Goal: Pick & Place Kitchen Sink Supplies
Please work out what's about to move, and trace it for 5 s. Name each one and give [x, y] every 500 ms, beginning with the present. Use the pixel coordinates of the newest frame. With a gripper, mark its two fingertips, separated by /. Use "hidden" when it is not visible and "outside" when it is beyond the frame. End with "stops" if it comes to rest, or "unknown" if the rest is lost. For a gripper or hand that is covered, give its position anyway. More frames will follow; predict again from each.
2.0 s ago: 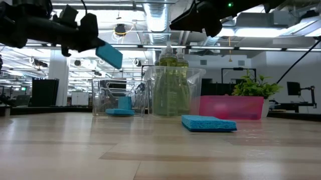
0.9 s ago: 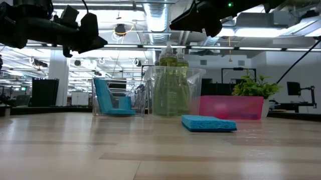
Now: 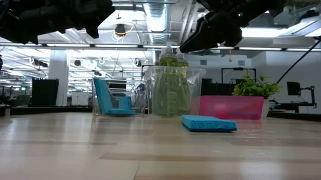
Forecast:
blue sponge: [208, 123] [208, 123] [208, 123] [208, 123] [204, 123] [199, 122] [198, 121] [204, 116] [189, 88] [172, 60] [169, 52]
left gripper: [115, 8]/[112, 3] [115, 8]/[112, 3] [115, 8]/[112, 3] [115, 8]/[112, 3] [115, 8]/[112, 3] [115, 8]/[112, 3] [115, 8]/[112, 3] [115, 8]/[112, 3] [115, 8]/[112, 3] [115, 8]/[112, 3] [123, 12]/[122, 12]
right gripper: [180, 49]/[182, 52] [180, 51]/[183, 53] [184, 58]/[187, 60] [202, 75]/[205, 78] [198, 94]/[202, 95] [195, 113]/[199, 112] [193, 120]/[197, 119] [197, 114]/[201, 113] [189, 83]/[193, 85] [181, 53]/[185, 55] [181, 44]/[184, 46]

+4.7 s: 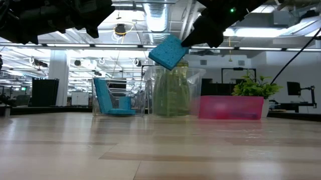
left gripper: [115, 8]/[112, 3] [129, 14]/[128, 18] [150, 29]/[150, 35] [158, 40]/[156, 44] [159, 36]/[157, 44] [160, 31]/[161, 42] [160, 37]/[161, 46] [160, 37]/[160, 46] [161, 40]/[159, 48] [169, 44]/[164, 50] [181, 53]/[173, 56]

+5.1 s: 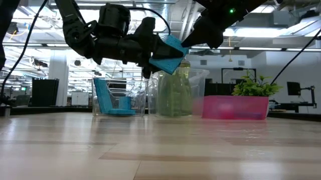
left gripper: [184, 55]/[175, 57] [182, 54]/[174, 57] [181, 53]/[173, 56] [178, 54]/[172, 55] stops
right gripper: [181, 45]/[184, 47] [181, 45]/[184, 47] [181, 45]/[184, 47] [180, 44]/[183, 46] [180, 44]/[183, 46] [181, 44]/[184, 46] [181, 44]/[184, 46] [180, 45]/[184, 48] [182, 47]/[185, 50] [187, 48]/[190, 50] [195, 36]/[197, 38]

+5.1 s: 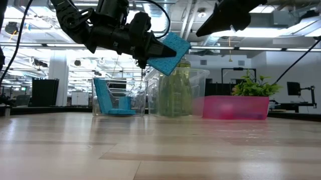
blue sponge: [169, 53] [156, 43] [136, 37] [131, 46] [125, 55] [120, 64] [127, 82] [133, 96] stops
left gripper: [177, 54]/[174, 53] [164, 44]/[161, 43] [144, 38]/[141, 37] [138, 47]/[136, 46] [133, 56]/[130, 54] [127, 65]/[124, 63] [127, 64]/[124, 65] [128, 62]/[124, 64] [128, 51]/[124, 55] [116, 26]/[114, 30] [97, 25]/[93, 30]

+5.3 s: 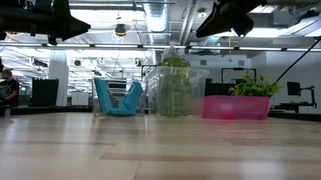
left gripper: [91, 26]/[88, 30] [89, 22]/[88, 27] [87, 9]/[90, 15] [88, 12]/[91, 19] [90, 18]/[93, 24] [91, 23]/[94, 29] [91, 22]/[94, 28] [91, 21]/[94, 27] [91, 20]/[94, 27] [90, 15]/[94, 21] [90, 14]/[94, 21]
right gripper: [196, 33]/[198, 37] [196, 31]/[197, 35] [193, 23]/[195, 26] outside outside outside [248, 37]/[250, 33] [247, 41]/[250, 37] [246, 45]/[249, 41] [246, 48]/[250, 44] [246, 55]/[251, 48]

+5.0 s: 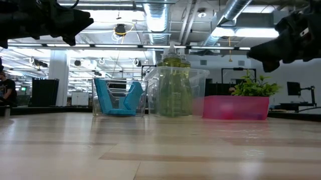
right gripper: [246, 55]/[251, 48] [245, 66]/[249, 60] stops

